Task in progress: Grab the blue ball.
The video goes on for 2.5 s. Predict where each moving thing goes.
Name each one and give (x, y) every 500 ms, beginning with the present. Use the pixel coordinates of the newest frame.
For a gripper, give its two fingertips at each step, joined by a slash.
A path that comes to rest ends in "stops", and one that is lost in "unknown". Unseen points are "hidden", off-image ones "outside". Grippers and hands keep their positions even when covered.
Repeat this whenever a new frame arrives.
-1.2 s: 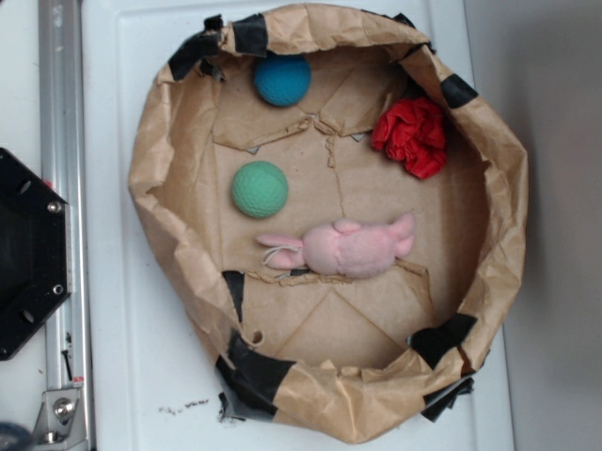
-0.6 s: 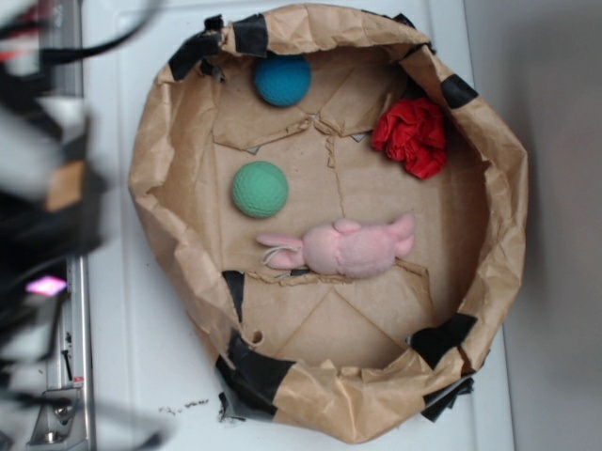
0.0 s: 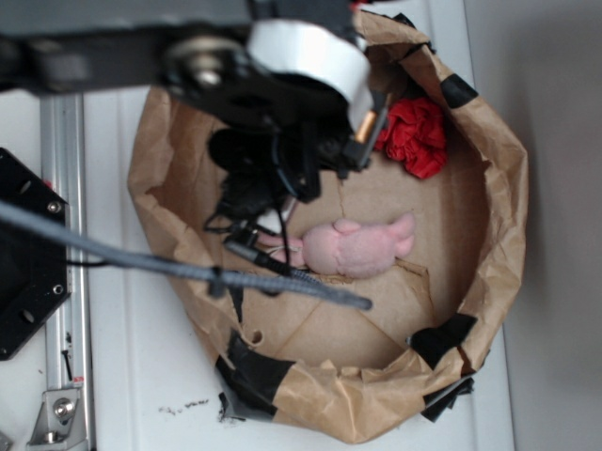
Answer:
black robot gripper: (365, 130)/(286, 210) (325, 101)/(281, 182) (297, 54)/(275, 135) (292, 52)/(278, 118) (293, 58)/(280, 115) (299, 78)/(281, 136)

